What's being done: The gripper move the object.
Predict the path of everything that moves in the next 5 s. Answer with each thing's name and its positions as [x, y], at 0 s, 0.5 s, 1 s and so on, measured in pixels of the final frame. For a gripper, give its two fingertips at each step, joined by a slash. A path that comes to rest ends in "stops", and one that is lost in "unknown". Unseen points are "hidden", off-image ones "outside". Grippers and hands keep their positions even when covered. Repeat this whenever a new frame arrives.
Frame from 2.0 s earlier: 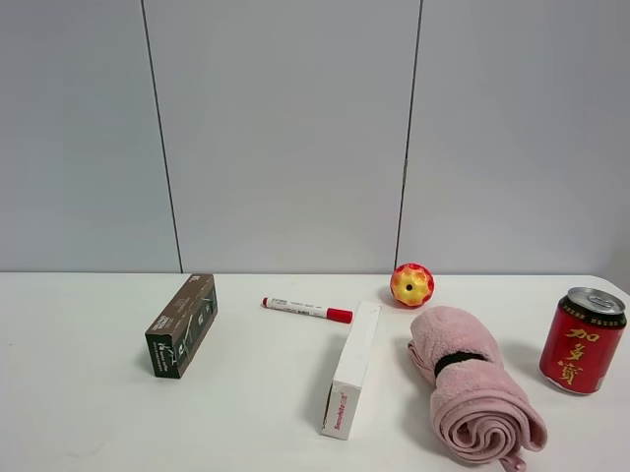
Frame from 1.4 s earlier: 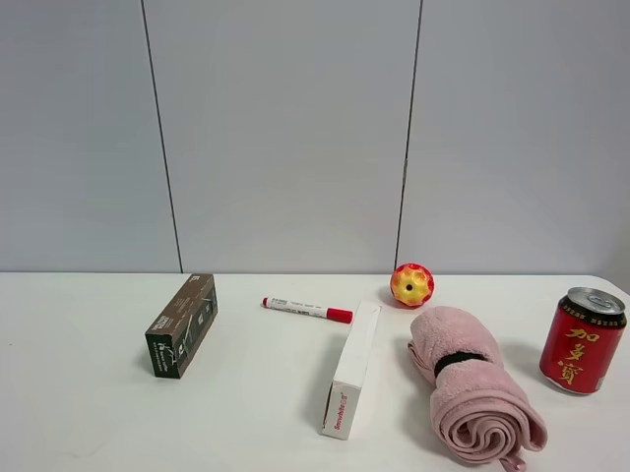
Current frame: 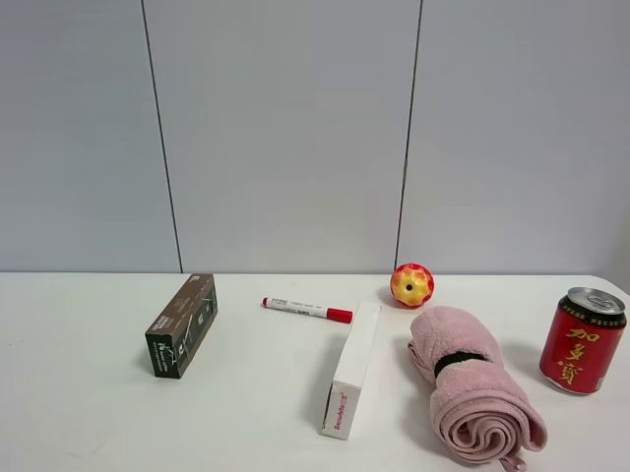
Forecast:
black robot gripper: outside outside outside outside outside outside [98, 182]/[179, 169] [167, 202]/[256, 191] [249, 227]/[347, 218] [330, 251]/[438, 244] [325, 277]/[424, 285]

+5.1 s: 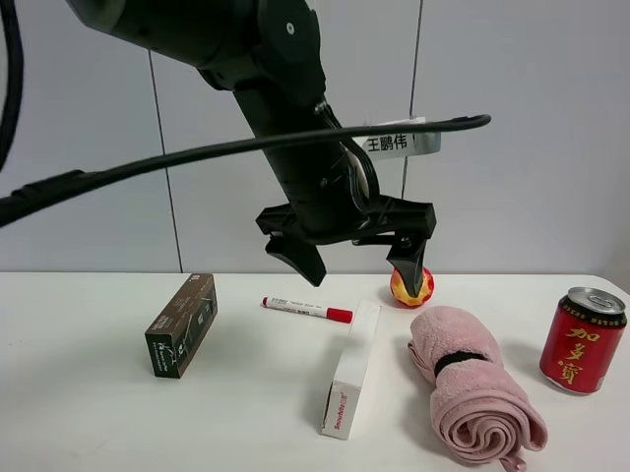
white box with red lettering: [352, 370] [352, 370] [352, 370] [340, 367] [299, 297] [213, 204] [100, 176] [61, 190] [72, 240] [84, 291] [93, 313]
black robot gripper: [318, 283]/[414, 295] [311, 339]/[399, 361] [308, 346]/[390, 368] [319, 349]/[364, 363] [297, 287]/[320, 293] [216, 199]/[240, 204] [103, 173]/[126, 177] [62, 185]/[84, 189] [71, 233]/[93, 237] [81, 281]/[102, 285] [89, 301]/[110, 305]

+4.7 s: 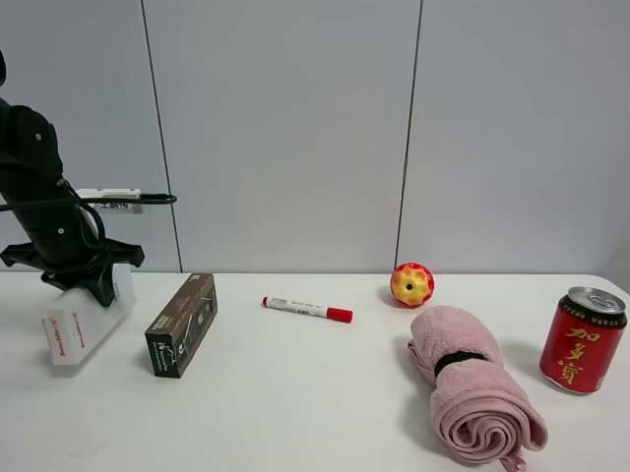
white box with red lettering: [89, 313] [96, 314] [97, 318] [101, 320] stops
black robot gripper: [86, 302]/[106, 306] [92, 301]/[112, 305] [93, 308]/[114, 312] [80, 311]/[134, 312] [67, 290]/[142, 290] [42, 207]/[124, 203] outside outside outside outside outside

